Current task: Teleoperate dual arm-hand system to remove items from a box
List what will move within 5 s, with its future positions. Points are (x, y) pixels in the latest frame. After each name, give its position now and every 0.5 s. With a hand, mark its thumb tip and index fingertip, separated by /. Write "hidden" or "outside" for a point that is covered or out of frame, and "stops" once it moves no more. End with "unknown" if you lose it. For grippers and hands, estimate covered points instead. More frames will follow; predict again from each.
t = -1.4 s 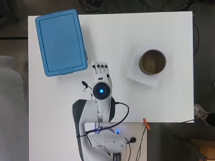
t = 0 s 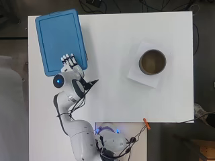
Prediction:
blue plastic lid: (61, 43) (61, 42) (61, 42) (57, 37) (52, 29) (50, 27) (48, 23) (48, 14) (66, 12) (70, 12) (70, 12)
five-fingered robot hand: (64, 71)/(62, 58) (63, 70)/(60, 59) (61, 69)/(58, 60) (55, 66)/(50, 63) (46, 62)/(36, 67) (53, 78)/(53, 67) (60, 63)/(63, 51) (58, 42)/(67, 28) (60, 51)/(66, 40) (60, 52)/(65, 45) (89, 58)/(94, 50)

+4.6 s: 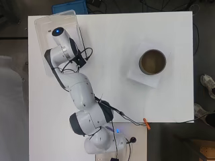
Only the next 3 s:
red and white snack packet: hidden hidden (148, 67) (161, 72) hidden hidden (152, 64)
five-fingered robot hand: (60, 52)/(64, 45) (97, 59)/(101, 51) (133, 67)/(138, 57) (160, 75)/(166, 65) (154, 67)/(160, 55) (133, 60)/(144, 42) (91, 66)/(103, 44)

